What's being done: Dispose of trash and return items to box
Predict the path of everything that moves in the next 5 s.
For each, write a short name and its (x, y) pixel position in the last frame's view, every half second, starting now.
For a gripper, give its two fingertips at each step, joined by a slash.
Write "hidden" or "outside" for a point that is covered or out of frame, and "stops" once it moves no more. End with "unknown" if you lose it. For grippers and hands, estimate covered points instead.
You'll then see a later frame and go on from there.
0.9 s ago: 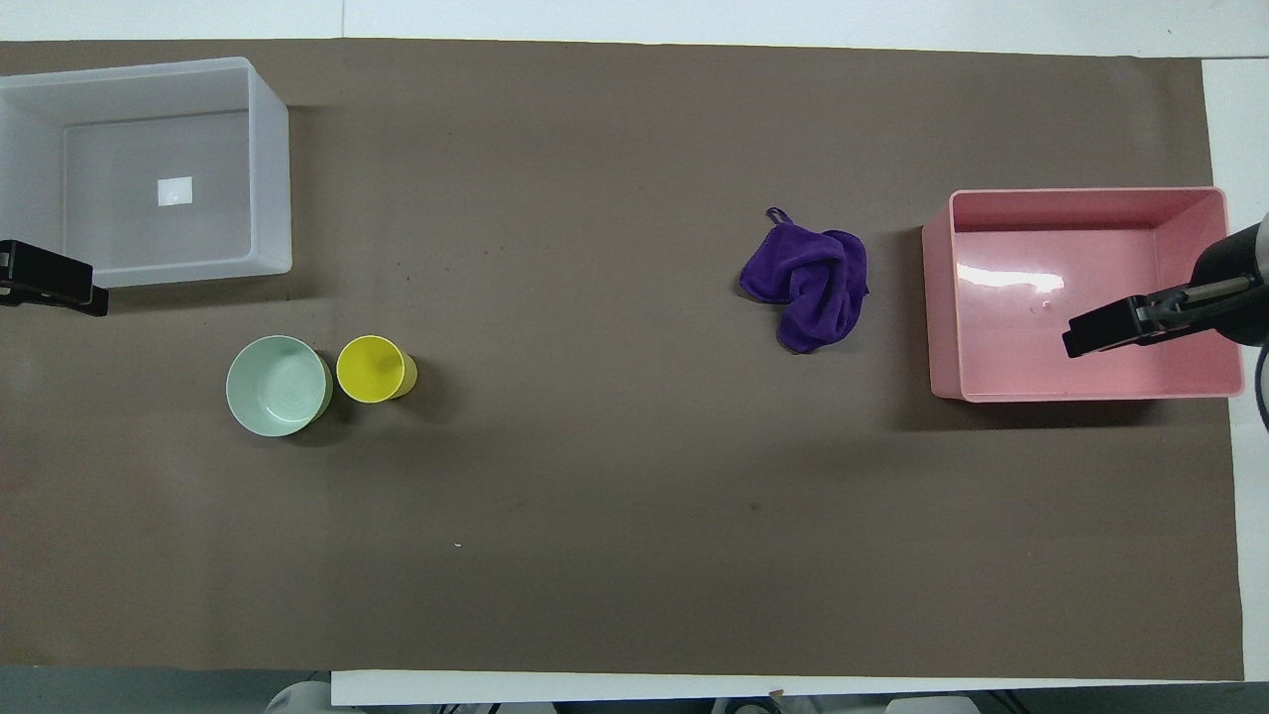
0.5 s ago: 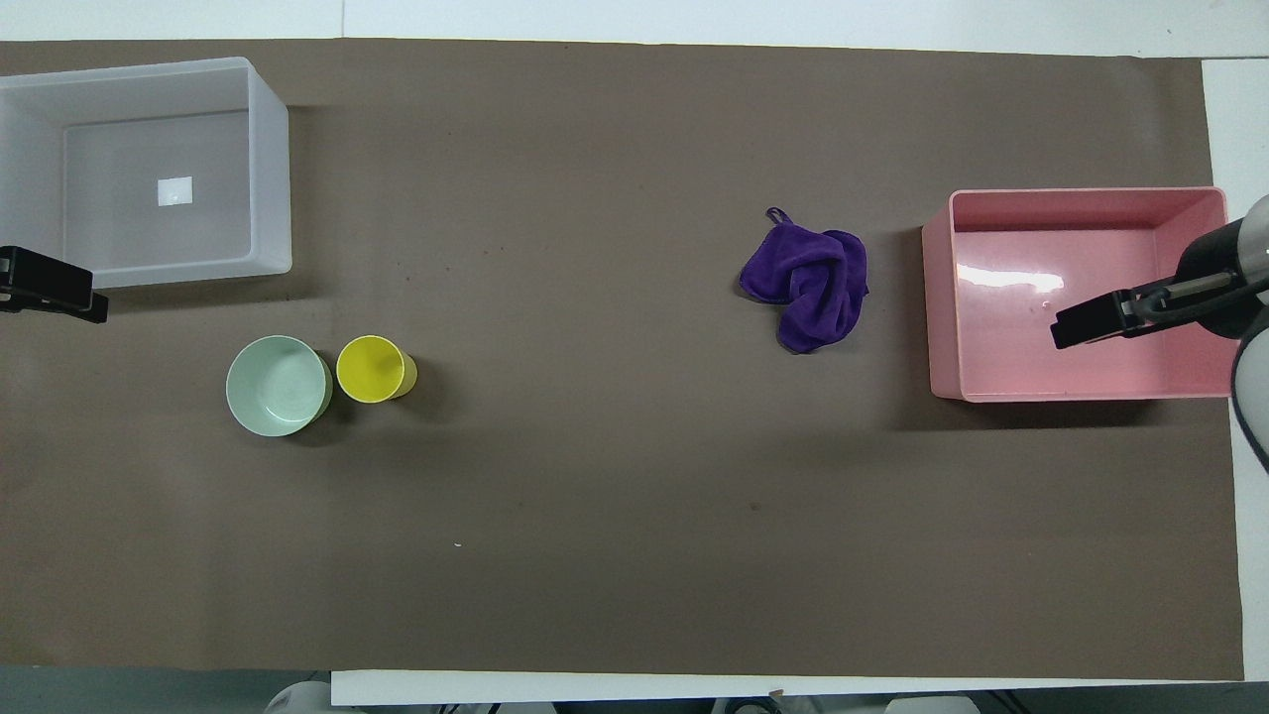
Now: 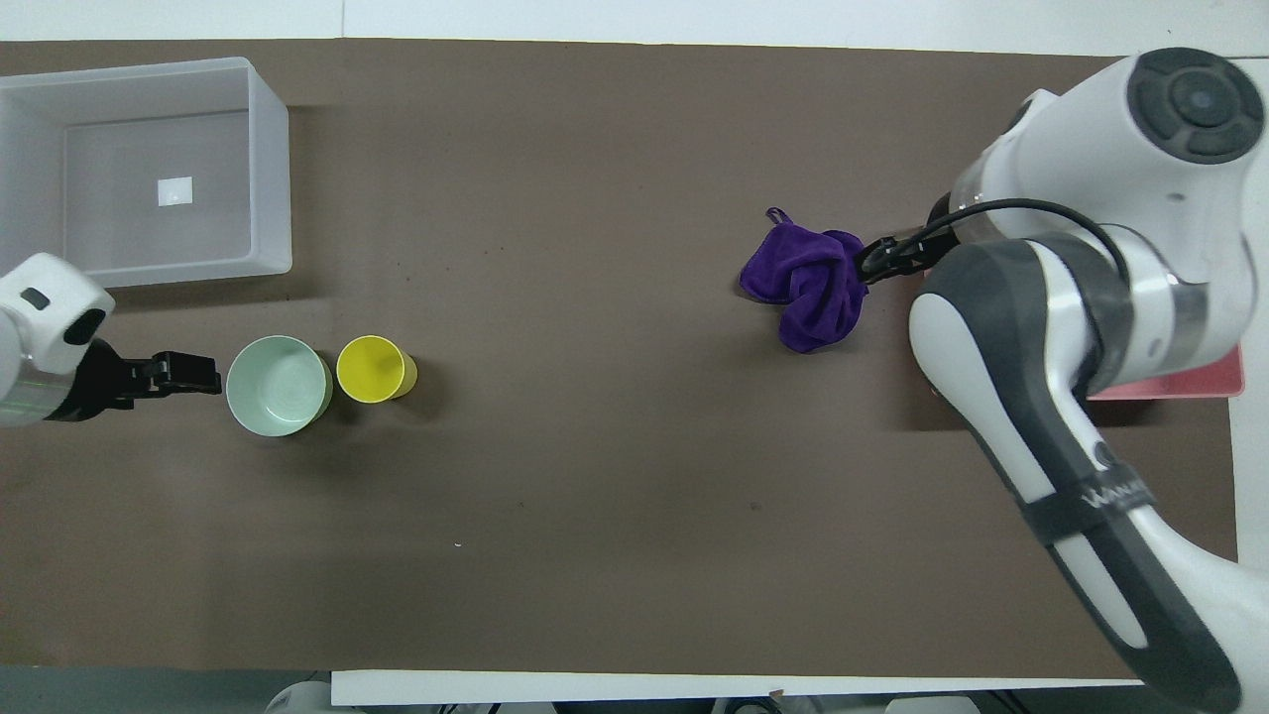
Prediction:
mint green bowl: (280, 385) (280, 385) (288, 380) (247, 343) (129, 192) (140, 148) (176, 185) stops
purple cloth: (807, 282) (807, 282) (807, 282) (812, 277) (895, 265) (1070, 300) (1061, 324) (1038, 327) (1025, 325) stops
robot's left gripper: (200, 378)/(116, 393) (267, 392)/(211, 408) (261, 393)/(257, 394) (206, 359)/(203, 360) (83, 218)/(79, 219) (105, 175)/(102, 177) (150, 192)/(127, 208) (132, 135)/(65, 177) (298, 332)/(213, 354) (367, 390)/(300, 410) (354, 384)/(349, 385)
robot's right gripper: (967, 260)/(885, 277) (878, 244)/(810, 261) (835, 258)/(810, 263) (831, 252)/(824, 253) (927, 233)/(918, 234) (1105, 269)/(1096, 269) (1097, 302)/(1089, 303) (1083, 307)/(1065, 309) (1123, 290)/(1047, 301) (1144, 302)/(1055, 315) (1172, 336)/(1075, 352)

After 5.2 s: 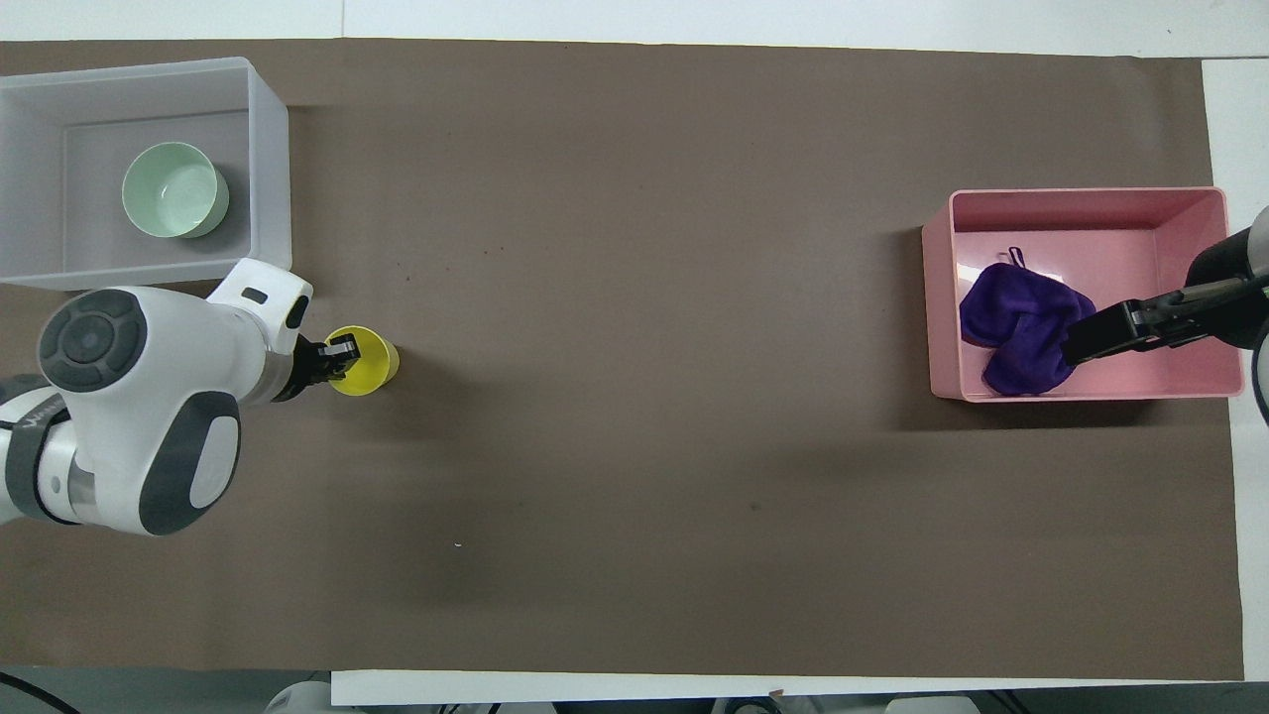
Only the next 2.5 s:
yellow cup: (359, 361) (232, 230) (164, 199) (168, 185) stops
robot's left gripper: (332, 366)/(329, 367) (196, 248)/(194, 250) (82, 208)/(80, 210) (142, 201)/(140, 203) (139, 160)/(89, 186) (121, 145)/(35, 181)

